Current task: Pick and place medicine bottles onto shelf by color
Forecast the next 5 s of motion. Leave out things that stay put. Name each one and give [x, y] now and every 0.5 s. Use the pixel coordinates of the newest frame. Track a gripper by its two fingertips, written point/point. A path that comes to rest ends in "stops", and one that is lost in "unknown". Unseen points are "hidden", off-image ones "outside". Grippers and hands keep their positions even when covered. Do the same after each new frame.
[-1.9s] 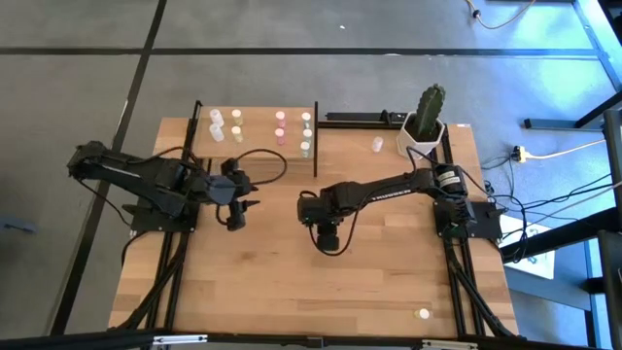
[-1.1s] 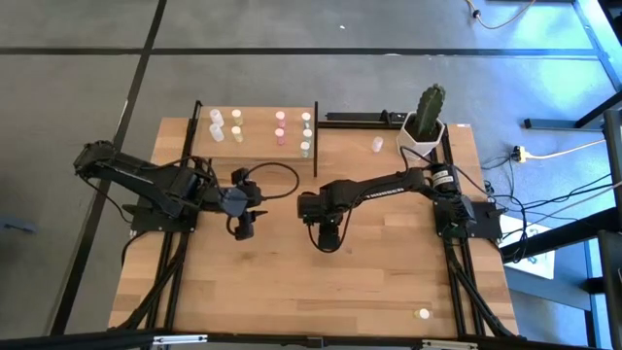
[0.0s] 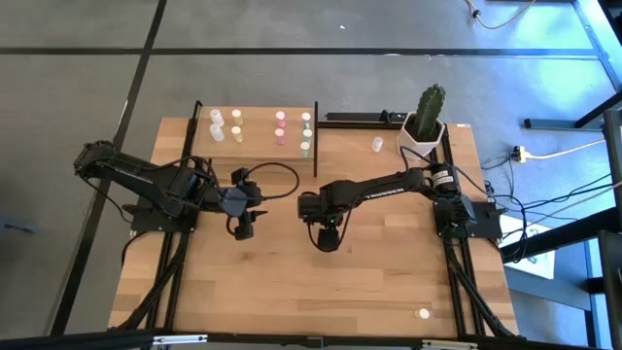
robot's left gripper: [266, 201]/[267, 212] [266, 201]/[267, 212] [266, 201]/[267, 212] [269, 202]/[270, 212] [283, 209]/[284, 219] [305, 222]/[305, 233] [311, 233]/[311, 243] [313, 230]/[313, 241] [316, 227]/[316, 237] [319, 220]/[321, 238] [325, 219]/[329, 236]
robot's right gripper: [326, 235]/[328, 222] [324, 232]/[326, 218] [320, 217]/[321, 202] [329, 198]/[331, 182] [345, 196]/[346, 177] [352, 200]/[353, 181] [354, 204]/[353, 184] [348, 204]/[347, 184] [342, 203]/[342, 184] stops

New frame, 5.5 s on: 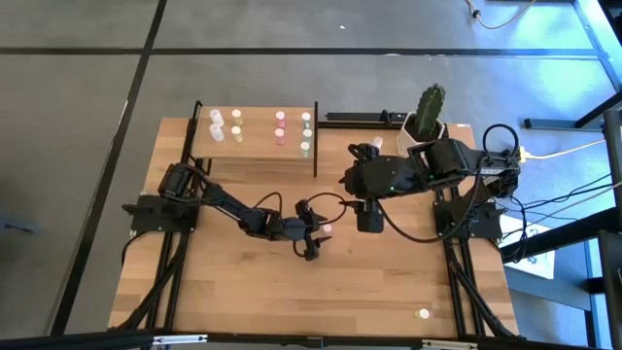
pink medicine bottle with white cap: [327, 228] [327, 228] [324, 226] [314, 215] [297, 192] [279, 162] [275, 151] stops
robot's left gripper: [328, 221]/[331, 237] [328, 222]/[331, 234] [328, 224]/[330, 232] [323, 224]/[325, 231] [297, 191]/[301, 197] [279, 152]/[285, 157] [272, 144]/[278, 148] [277, 146]/[283, 149] [275, 144]/[281, 147] stops

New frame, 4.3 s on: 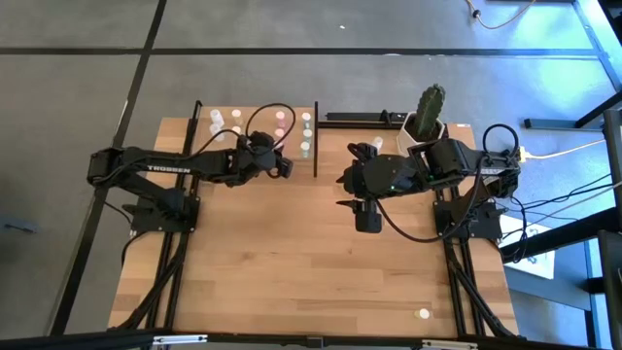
robot's left gripper: [277, 144]/[283, 147] [275, 143]/[283, 148] [274, 141]/[286, 147] [269, 138]/[284, 147] [268, 150]/[280, 165] [267, 209]/[267, 230] [258, 226]/[257, 247] [258, 226]/[256, 247] [257, 226]/[256, 247] [256, 208]/[260, 229] [255, 202]/[261, 222]
robot's right gripper: [337, 203]/[337, 183] [337, 203]/[337, 183] [337, 203]/[337, 183] [337, 203]/[337, 183] [337, 203]/[337, 183] [337, 203]/[337, 183] [334, 204]/[335, 184] [362, 219]/[364, 200] [354, 171]/[363, 157] [371, 132]/[383, 123] [371, 137]/[382, 130]

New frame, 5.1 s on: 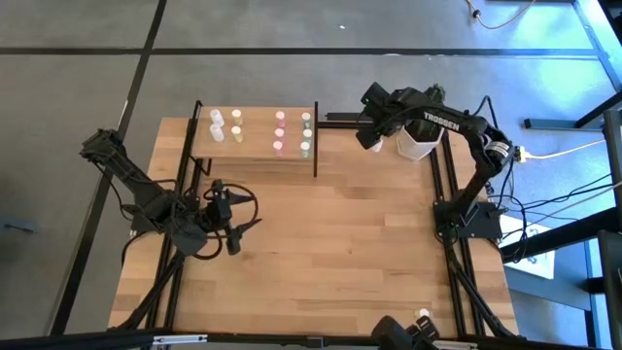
white medicine bottle: [377, 144] [377, 144] [377, 144] hidden hidden hidden hidden [363, 151] hidden hidden hidden
robot's right gripper: [372, 139]/[383, 132] [372, 140]/[382, 134] [373, 141]/[382, 134] [375, 144]/[384, 136] [375, 148]/[384, 140] [373, 151]/[381, 142] [372, 152]/[380, 144] [367, 145]/[375, 135] [363, 149]/[369, 139] stops

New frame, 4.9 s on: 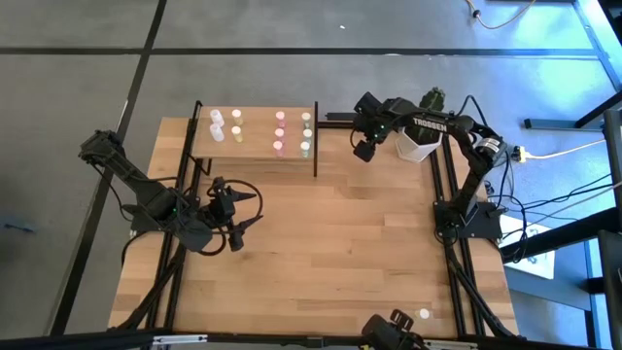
robot's left gripper: [257, 197]/[263, 216] [257, 197]/[263, 216] [257, 198]/[263, 217] [256, 198]/[262, 217] [255, 197]/[261, 216] [256, 200]/[261, 219] [256, 203]/[261, 223] [256, 203]/[261, 223] [256, 204]/[261, 223] [258, 215]/[260, 235] [274, 227]/[277, 246]
robot's right gripper: [363, 150]/[369, 140] [362, 154]/[368, 144] [363, 153]/[367, 146] [363, 155]/[366, 149] [348, 180]/[351, 173] [317, 223]/[319, 214] [312, 240]/[314, 231] [311, 242]/[313, 232] [311, 247]/[313, 236] [311, 236]/[314, 224] [313, 242]/[315, 227]

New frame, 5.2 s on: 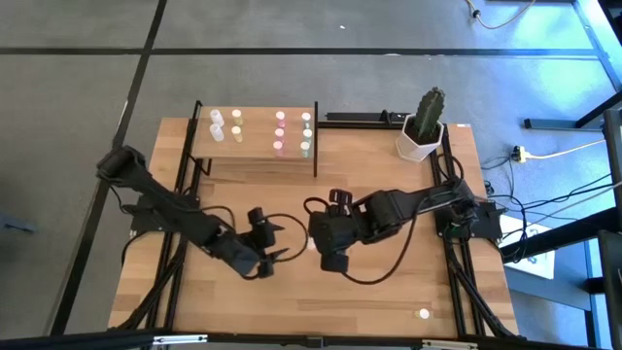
white medicine bottle: [311, 244] [311, 244] [311, 244] [311, 244] [311, 244] [309, 241] [297, 229] [286, 218] [257, 186] [228, 163] [214, 149]
robot's left gripper: [283, 229]/[287, 248] [302, 234]/[306, 251] [306, 231]/[311, 247] [310, 233]/[314, 250] [310, 234]/[315, 250] [311, 236]/[314, 246] [311, 237]/[314, 245] [295, 221]/[297, 229] [259, 180]/[263, 187] [225, 159]/[231, 163] [211, 147]/[219, 148]

